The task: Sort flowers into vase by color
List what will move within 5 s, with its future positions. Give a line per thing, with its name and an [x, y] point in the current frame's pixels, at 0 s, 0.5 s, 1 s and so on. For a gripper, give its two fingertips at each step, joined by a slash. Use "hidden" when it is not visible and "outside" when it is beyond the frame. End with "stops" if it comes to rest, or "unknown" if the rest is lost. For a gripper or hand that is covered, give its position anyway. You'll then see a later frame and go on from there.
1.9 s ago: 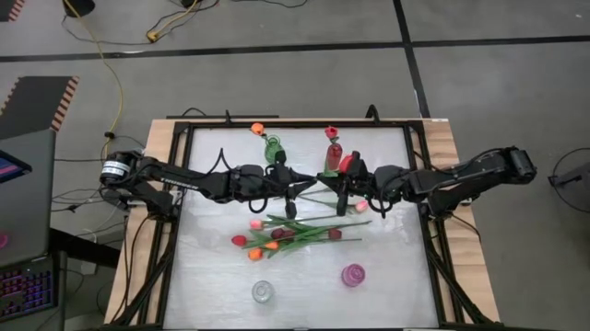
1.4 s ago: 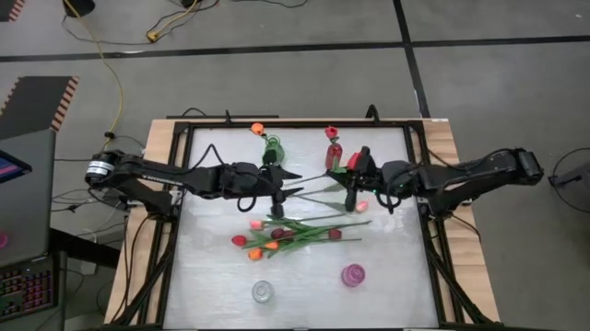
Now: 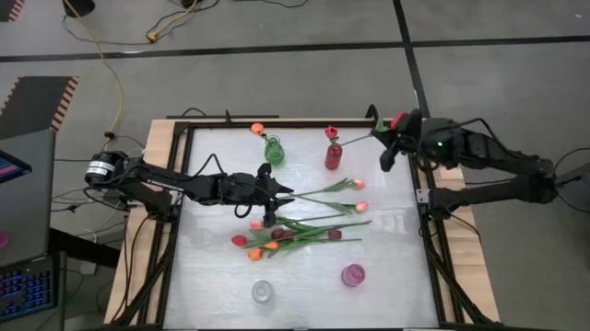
red tulip: [373, 132] [367, 131] [367, 131] [369, 131] [370, 132] [362, 135] [355, 137] [352, 138] stops
robot's left gripper: [294, 192]/[295, 199] [294, 192]/[294, 199] [294, 192]/[294, 199] [294, 192]/[294, 199] [294, 192]/[294, 199] [294, 192]/[294, 199] [294, 192]/[294, 199] [294, 192]/[295, 199] [294, 192]/[294, 199] [296, 194]/[296, 201] [317, 203]/[317, 210]
robot's right gripper: [370, 132]/[372, 131] [365, 129]/[366, 128] [364, 130]/[365, 129] [366, 130]/[367, 129] [369, 132]/[370, 130] [360, 134]/[361, 133] [350, 137]/[352, 135] [351, 144]/[358, 136] [361, 155]/[369, 144] [361, 173]/[367, 161] [359, 194]/[365, 182]

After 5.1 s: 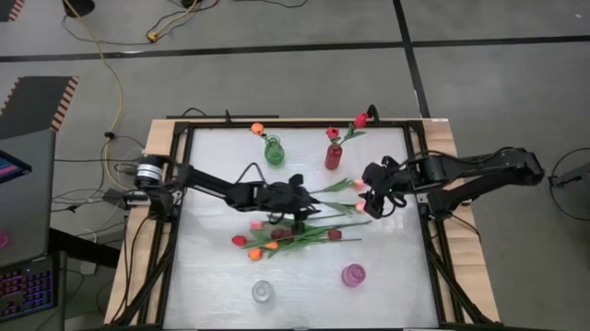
pale pink tulip: [333, 204] [333, 204] [333, 204] [331, 203] [331, 200] [338, 199] [354, 187] [362, 177] stops
robot's left gripper: [320, 203]/[321, 210] [329, 202]/[329, 209] [326, 198]/[327, 204] [325, 201]/[326, 203] [327, 202]/[327, 202] [338, 201]/[338, 201] [355, 190]/[355, 190] [362, 177]/[362, 177] stops
robot's right gripper: [360, 196]/[365, 184] [357, 201]/[363, 188] [357, 202]/[362, 189] [357, 202]/[362, 189] [357, 202]/[362, 190] [361, 202]/[367, 190] [372, 198]/[378, 186] [368, 191]/[377, 181] [362, 186]/[370, 174] [362, 184]/[371, 174] [363, 175]/[373, 166]

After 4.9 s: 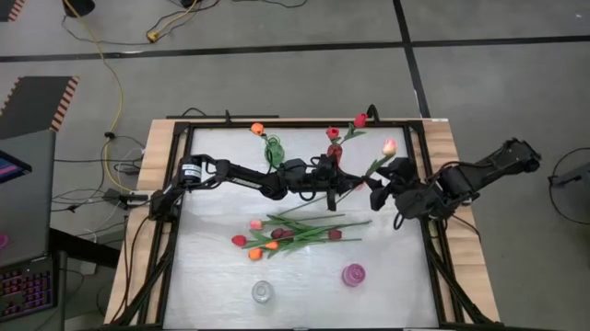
pale pink tulip: [365, 176] [364, 176] [358, 182] [366, 204] [377, 226] [384, 239] stops
robot's left gripper: [363, 181]/[363, 181] [363, 181]/[363, 181] [363, 183]/[363, 186] [357, 194]/[352, 200] [358, 198]/[355, 204] stops
robot's right gripper: [363, 176]/[373, 168] [362, 174]/[369, 167] [361, 176]/[362, 175] [364, 195]/[365, 194] [378, 229]/[378, 227] [385, 239]/[384, 237] stops

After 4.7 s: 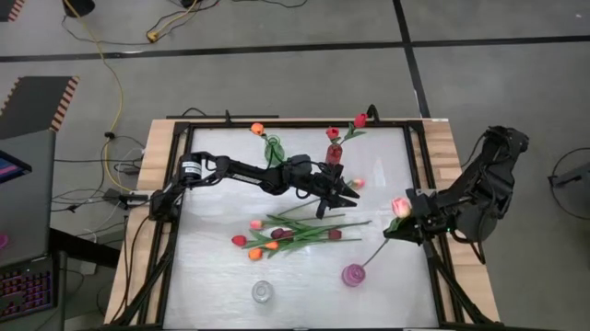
pale pink tulip: [384, 236] [381, 242] [378, 247] [376, 250] [373, 253] stops
pink tulip: [326, 196] [326, 196] [326, 196] [326, 196] [326, 196] [326, 196] [326, 196] [327, 196] [327, 195] [331, 194] [349, 191]
robot's left gripper: [358, 198]/[356, 205] [358, 199]/[356, 205] [359, 198]/[357, 205] [358, 198]/[356, 205] [357, 198]/[356, 205] [343, 194]/[344, 201] [330, 190]/[332, 197] [324, 190]/[326, 197] [322, 193]/[323, 197] [326, 196]/[326, 196] [347, 196]/[347, 196]
robot's right gripper: [385, 235]/[385, 233] [384, 238]/[384, 236] [379, 245]/[379, 242] [381, 250]/[379, 241] [392, 253]/[391, 241] [390, 233]/[391, 223] [386, 208]/[388, 199] [385, 197]/[388, 188] [392, 182]/[396, 173] [383, 186]/[387, 178] [382, 185]/[386, 179]

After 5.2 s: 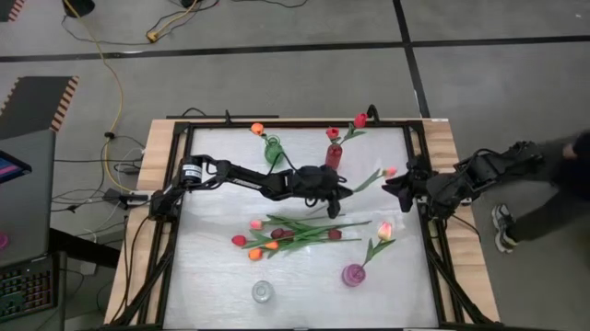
pink tulip: [356, 189] [360, 185] [365, 182] [366, 182] [365, 187] [366, 192] [381, 194] [399, 205] [397, 223] [390, 244] [384, 248]
robot's left gripper: [353, 193]/[353, 193] [360, 186]/[360, 186] [363, 187]/[363, 187] [363, 187]/[363, 187] [364, 189]/[364, 189] [364, 192]/[363, 198] [363, 194]/[362, 203] stops
robot's right gripper: [382, 188]/[386, 182] [379, 189]/[383, 185] [367, 186]/[372, 181] [364, 183]/[368, 177] [362, 182]/[363, 181] [363, 189]/[363, 188] [378, 198]/[378, 197] [393, 216]/[392, 215] [389, 229]/[389, 228] [387, 250]/[386, 248] [383, 250]/[382, 248]

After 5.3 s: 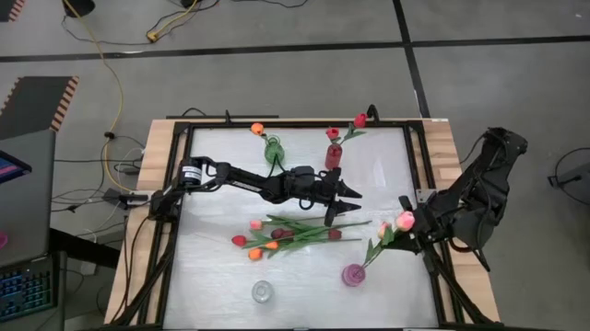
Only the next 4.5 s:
pink tulip: [382, 247] [380, 248] [373, 254] [367, 255] [362, 256] stops
robot's left gripper: [361, 198]/[360, 207] [360, 199]/[360, 208] [360, 199]/[360, 208] [360, 199]/[360, 208] [360, 199]/[360, 208] [360, 198]/[359, 207] [345, 206]/[344, 216] [311, 217]/[308, 227] [301, 223]/[300, 233] [302, 228]/[300, 238]
robot's right gripper: [382, 246]/[381, 245] [381, 247]/[380, 245] [376, 253]/[376, 250] [376, 254]/[375, 247] [389, 267]/[383, 253] [396, 260]/[389, 246] [394, 232]/[389, 219] [384, 201]/[383, 188] [379, 189]/[380, 176] [377, 188]/[379, 176]

